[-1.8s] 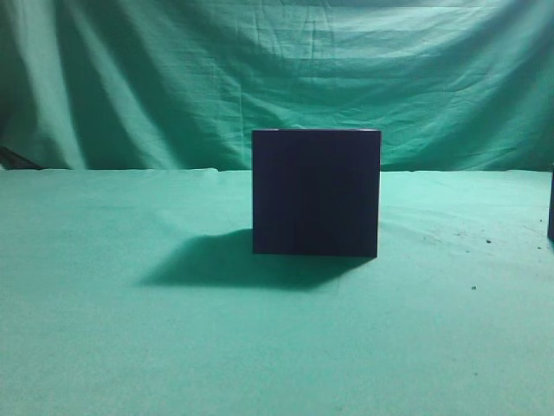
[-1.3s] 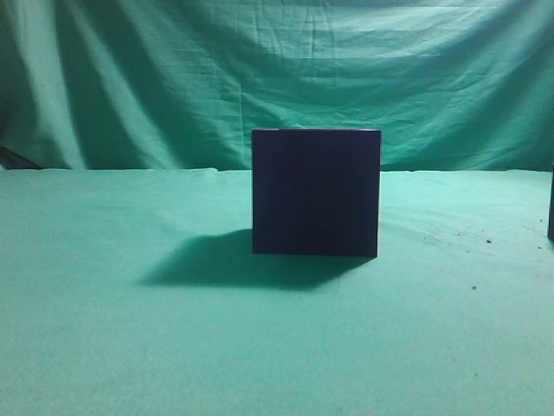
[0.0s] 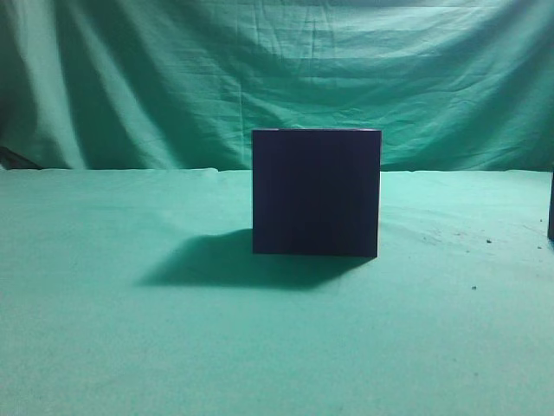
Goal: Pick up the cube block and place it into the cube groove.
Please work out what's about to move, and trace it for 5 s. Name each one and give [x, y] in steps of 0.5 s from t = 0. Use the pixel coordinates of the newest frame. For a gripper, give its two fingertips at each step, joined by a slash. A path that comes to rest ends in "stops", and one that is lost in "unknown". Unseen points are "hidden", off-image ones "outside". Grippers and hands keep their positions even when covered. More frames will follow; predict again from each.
small dark purple cube: [552, 205] [552, 205] [552, 205] [552, 205] [552, 205] [512, 129] [386, 12] [333, 60] [317, 73] [316, 75] [322, 84]
robot gripper: outside outside [540, 131]/[552, 133] [532, 165]/[552, 167] [545, 193]/[552, 196] [490, 123]/[526, 126] [337, 10]/[436, 11] [285, 52]/[379, 57] [269, 63]/[363, 69] [268, 65]/[361, 70] [274, 76]/[369, 81]

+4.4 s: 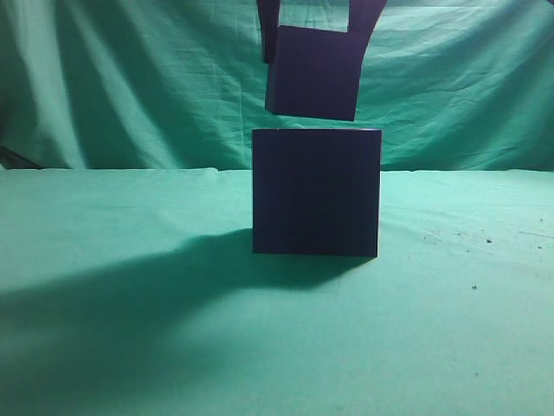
small dark purple cube: [314, 73] [321, 82] [313, 87] [329, 90] [334, 98] [335, 108] hidden hidden hidden hidden hidden
large dark box with cube groove: [316, 192] [316, 192] [311, 192] [323, 192] [329, 192] stops
robot gripper: [267, 62]/[359, 68] [273, 74]/[367, 79] [266, 78]/[362, 85] [281, 81]/[375, 85] [286, 90]/[379, 92] [287, 100]/[380, 100] [269, 98]/[383, 100] outside outside outside outside

